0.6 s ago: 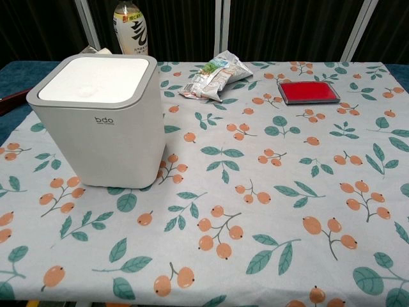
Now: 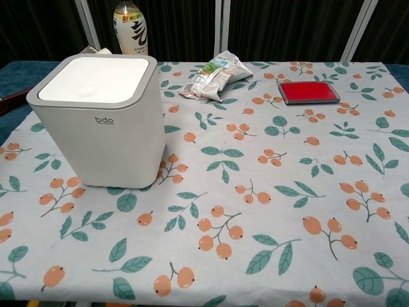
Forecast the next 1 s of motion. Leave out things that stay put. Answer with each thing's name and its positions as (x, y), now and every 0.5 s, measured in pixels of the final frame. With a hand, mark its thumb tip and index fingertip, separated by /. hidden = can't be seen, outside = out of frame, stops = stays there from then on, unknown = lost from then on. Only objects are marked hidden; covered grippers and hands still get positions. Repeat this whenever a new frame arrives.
left robot hand: outside (9, 143)/(60, 63) (41, 151)/(89, 88)

